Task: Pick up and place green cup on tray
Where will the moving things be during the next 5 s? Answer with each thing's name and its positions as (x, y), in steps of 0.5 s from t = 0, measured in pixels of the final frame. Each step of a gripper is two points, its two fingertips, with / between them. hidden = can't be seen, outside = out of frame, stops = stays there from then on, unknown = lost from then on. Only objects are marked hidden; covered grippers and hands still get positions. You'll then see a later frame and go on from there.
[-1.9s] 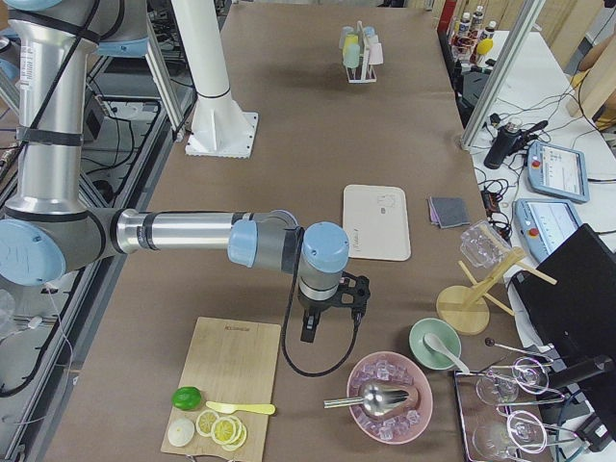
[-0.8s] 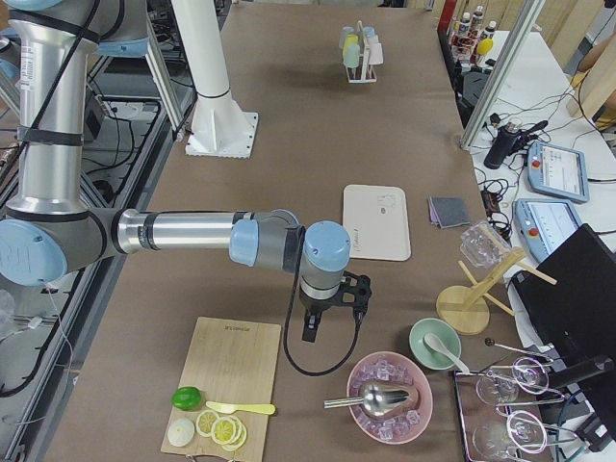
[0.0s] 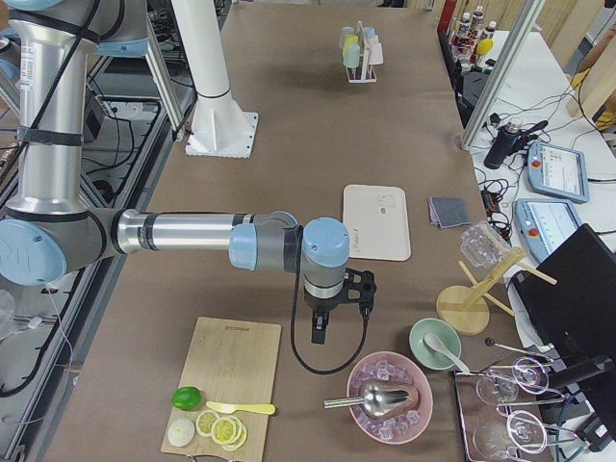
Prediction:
robot's left gripper: outside/(344, 1) outside outside/(339, 5) (347, 6)/(333, 19) (341, 29)/(325, 42) (342, 38)/(325, 50) (339, 45)/(324, 55) (339, 46)/(326, 51) (341, 51)/(330, 50) (347, 54)/(336, 51) (348, 56)/(337, 52)
robot's right gripper: (323, 303)/(319, 338) (317, 310)/(315, 344) (321, 299)/(320, 332) (339, 271)/(343, 303) (364, 263)/(369, 292) (383, 250)/(388, 277) (380, 251)/(386, 277) (382, 250)/(386, 270) (383, 256)/(385, 264) stops

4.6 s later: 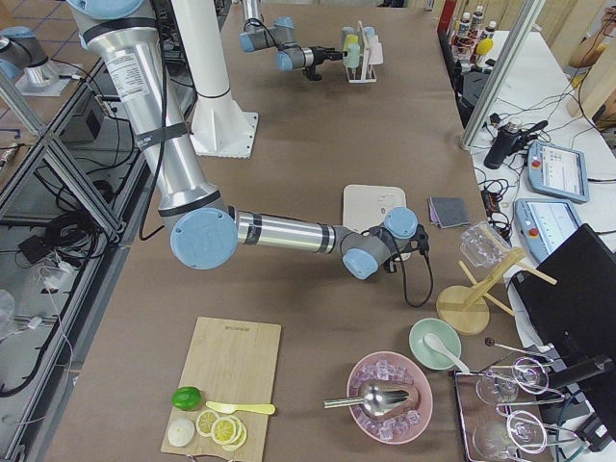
cream rectangular tray: (376, 222) (374, 221) (371, 220) (368, 212) (365, 182) (362, 152) (360, 135) (358, 134) stops
robot's left gripper: (347, 55)/(336, 51) (349, 56)/(338, 52) (350, 58)/(340, 51) (351, 59)/(341, 51) (352, 60)/(342, 51) (356, 56)/(346, 49) (359, 56)/(349, 49) stops
robot's right gripper: (382, 257)/(384, 264) (382, 258)/(384, 263) (383, 260)/(383, 261) (386, 249)/(386, 250) (386, 214)/(386, 215) (377, 175)/(377, 176) (367, 155)/(367, 156) (363, 152)/(363, 154) (372, 164)/(371, 175) (399, 199)/(403, 222) (383, 281)/(393, 312)

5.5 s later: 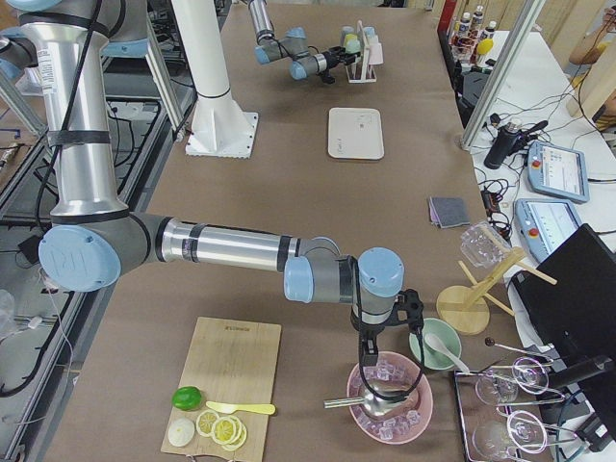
pale green cup: (352, 48) (353, 48) (355, 47) (356, 44) (356, 39) (354, 36) stops
robot's left gripper: (361, 55)/(353, 50) (361, 54)/(353, 49) (362, 57)/(354, 52) (364, 53)/(356, 47) (363, 46)/(356, 41) (362, 42)/(355, 37) (362, 39)/(355, 35) (362, 34)/(356, 34) (357, 35)/(348, 37) (357, 33)/(347, 39) (360, 30)/(349, 38)
robot's right gripper: (362, 322)/(366, 358) (361, 323)/(364, 359) (357, 327)/(360, 363) (357, 328)/(359, 365) (357, 328)/(360, 365) (357, 329)/(359, 365) (357, 330)/(359, 367) (355, 332)/(358, 368) stops

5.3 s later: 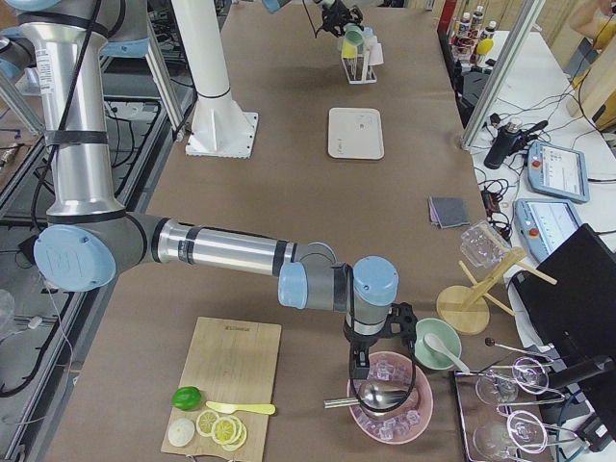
pale green cup: (353, 36) (363, 48) (372, 60) (372, 85) (367, 99) (361, 107) (355, 115) stops
robot's left gripper: (364, 33)/(351, 41) (373, 39)/(360, 49) (380, 60)/(367, 71) (379, 87)/(366, 98) (377, 105)/(365, 114) (370, 113)/(358, 121) (362, 124)/(349, 130) (362, 124)/(349, 129) stops

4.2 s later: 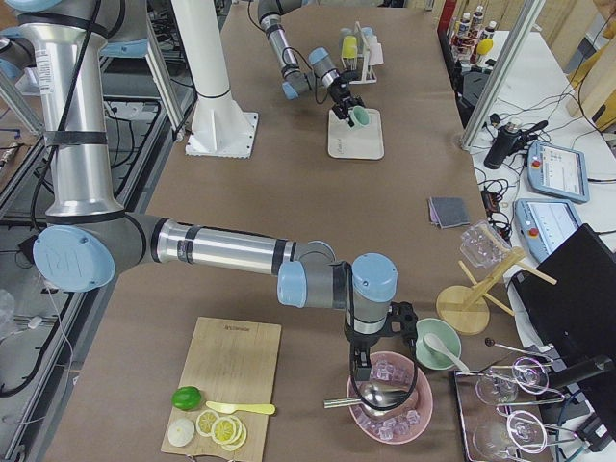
robot's left gripper: (364, 123)/(353, 128) (364, 122)/(353, 127) (365, 122)/(353, 128) (364, 122)/(353, 129) (363, 123)/(352, 129) (362, 123)/(351, 129) (362, 121)/(348, 129) (363, 117)/(347, 124) (370, 109)/(354, 116) (377, 103)/(360, 110) (391, 86)/(373, 93)

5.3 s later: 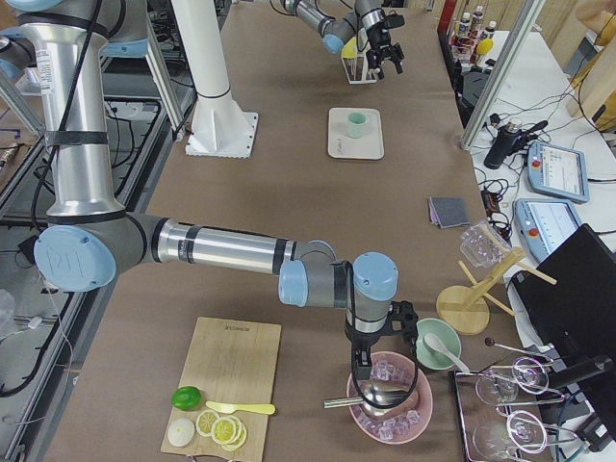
robot's left gripper: (399, 76)/(381, 81) (398, 53)/(383, 56) (381, 31)/(367, 31) (375, 18)/(366, 18) (360, 10)/(356, 11) (357, 6)/(353, 11) outside/(348, 5) outside stops

